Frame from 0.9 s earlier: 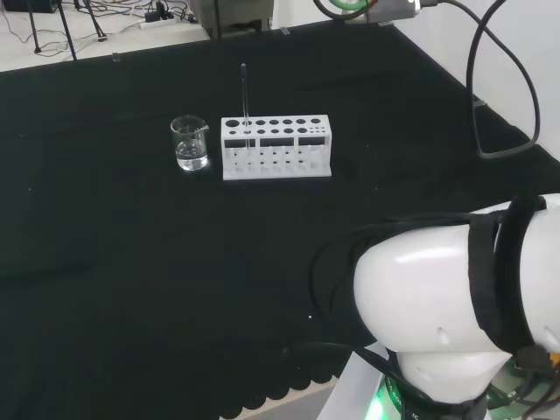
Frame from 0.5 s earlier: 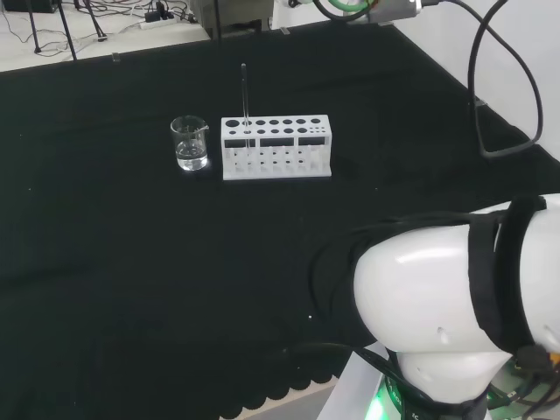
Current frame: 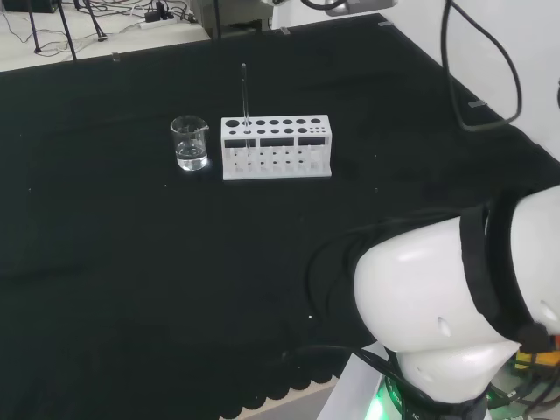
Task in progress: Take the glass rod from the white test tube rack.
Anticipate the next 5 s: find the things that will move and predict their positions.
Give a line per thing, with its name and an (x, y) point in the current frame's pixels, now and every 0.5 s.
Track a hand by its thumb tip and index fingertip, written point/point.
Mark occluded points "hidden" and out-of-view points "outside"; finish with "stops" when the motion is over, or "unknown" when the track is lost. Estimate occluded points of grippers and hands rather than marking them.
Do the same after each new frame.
white robot hand: outside outside (247, 8)/(255, 0) (240, 22)/(244, 0) (236, 35)/(237, 3) (233, 46)/(231, 6) (233, 57)/(230, 14) (234, 68)/(232, 28) (236, 78)/(235, 42) (235, 79)/(236, 53) (239, 80)/(237, 70)

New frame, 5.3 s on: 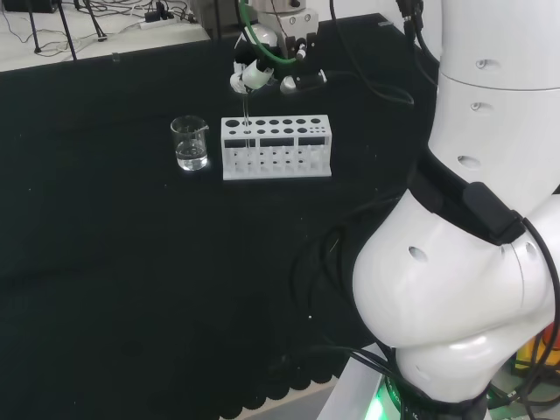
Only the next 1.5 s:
clear glass rod: (247, 117) (247, 117) (248, 111) (245, 89)
white robot hand: (247, 81)/(237, 84) (248, 82)/(239, 86) (249, 78)/(241, 83) (246, 61)/(239, 65)

